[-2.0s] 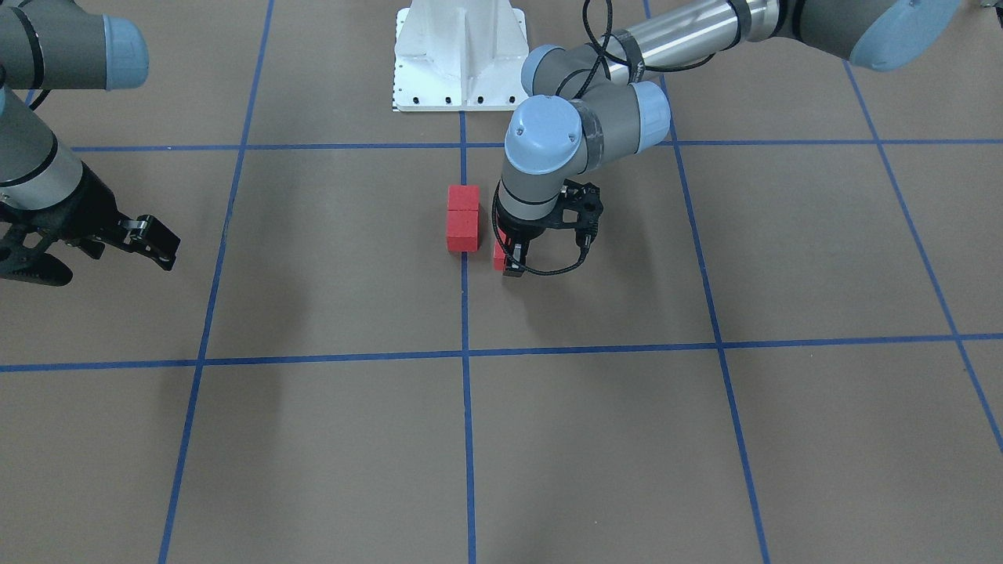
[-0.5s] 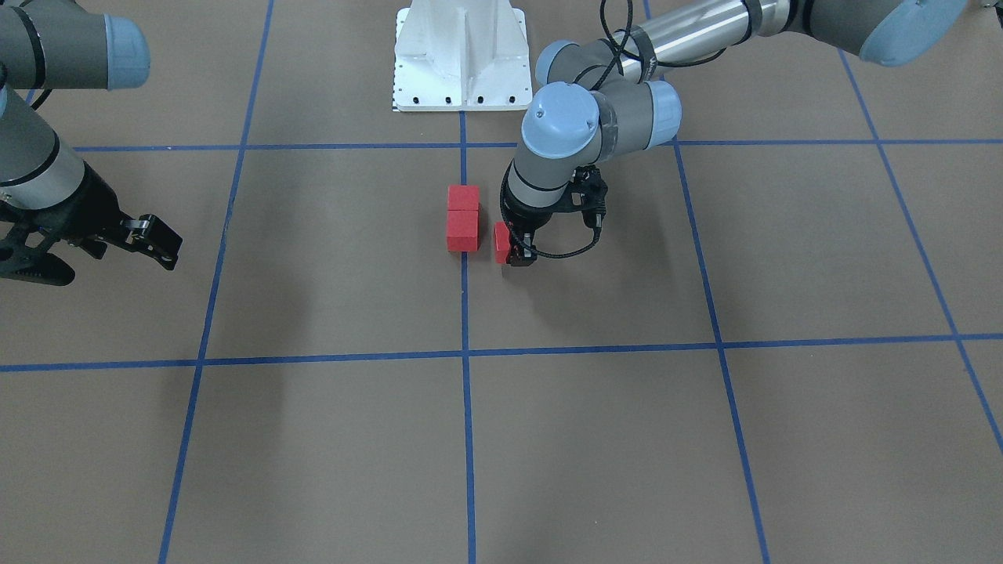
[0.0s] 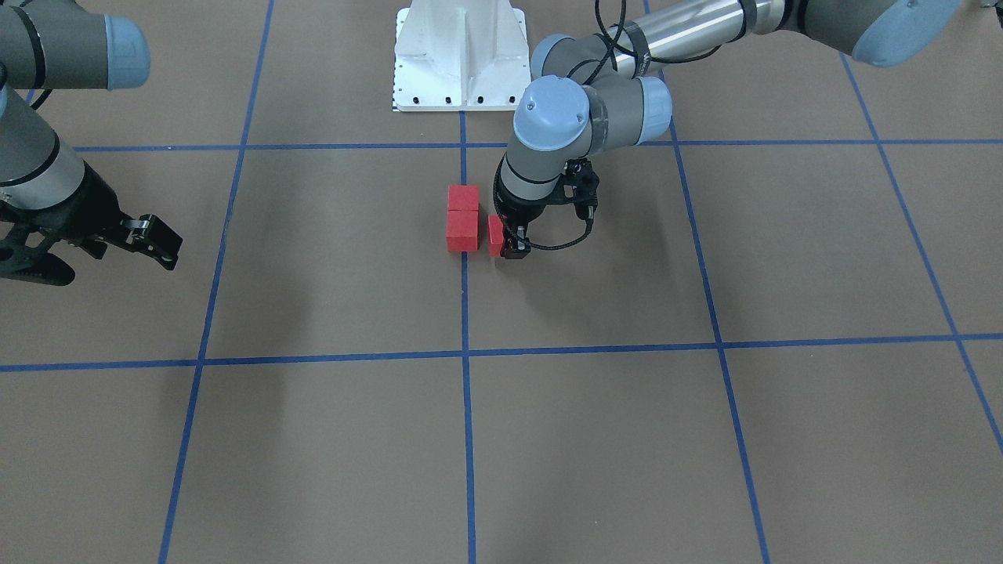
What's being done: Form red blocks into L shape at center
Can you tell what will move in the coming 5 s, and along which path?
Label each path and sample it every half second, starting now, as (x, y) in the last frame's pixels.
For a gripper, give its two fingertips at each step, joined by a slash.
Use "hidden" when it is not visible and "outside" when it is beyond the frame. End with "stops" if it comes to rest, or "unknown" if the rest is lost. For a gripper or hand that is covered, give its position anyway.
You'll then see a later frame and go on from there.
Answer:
robot's left gripper: (504, 228)/(506, 255) (498, 223)/(501, 250) (495, 220)/(497, 247) (493, 218)/(495, 245) (492, 218)/(493, 245) (492, 218)/(494, 245) (492, 218)/(494, 245) (491, 218)/(493, 244) (491, 218)/(492, 245) (490, 207)/(493, 252) (485, 201)/(488, 247)

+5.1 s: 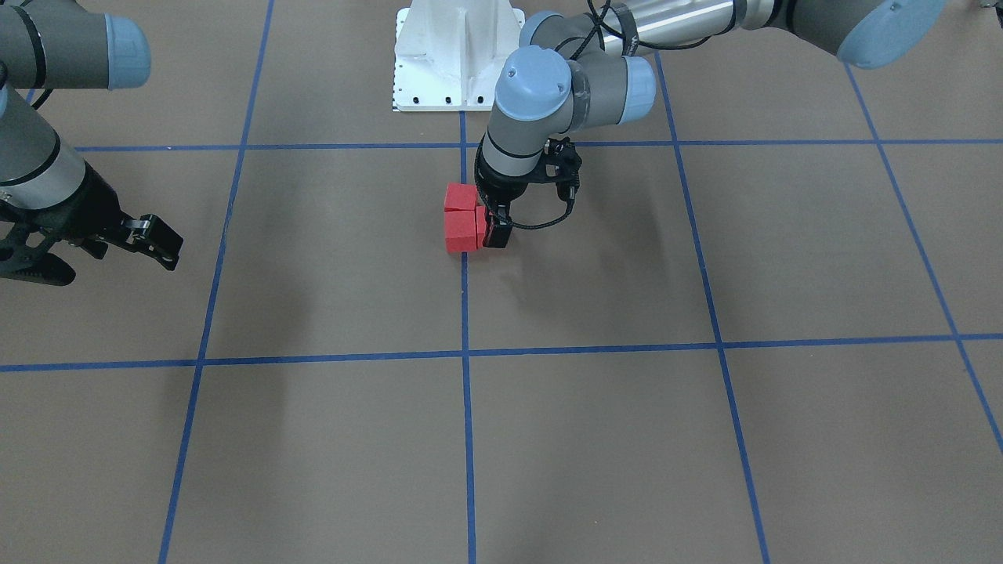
robot's left gripper: (487, 199)/(489, 245) (541, 166)/(534, 211) (667, 152)/(638, 185) (847, 186)/(797, 202) outside/(963, 221) outside outside outside/(1000, 225) outside/(991, 214) outside/(995, 212) outside/(993, 209)
robot's right gripper: (173, 265)/(106, 255) (170, 266)/(103, 256) (127, 272)/(57, 263) (36, 271)/outside outside outside outside outside outside stops

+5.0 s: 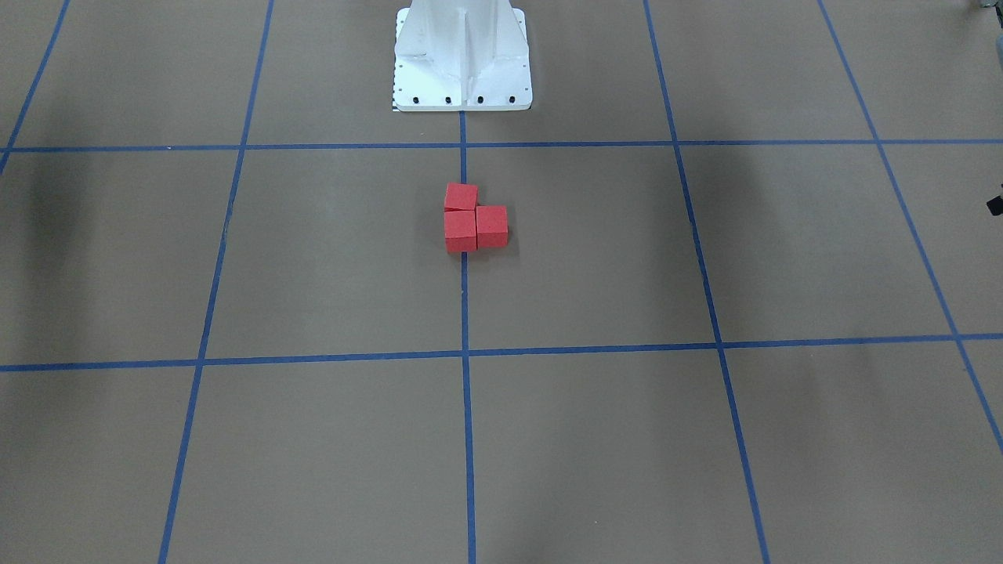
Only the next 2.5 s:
robot's left gripper: outside/(993, 209) outside/(994, 213) outside outside stops

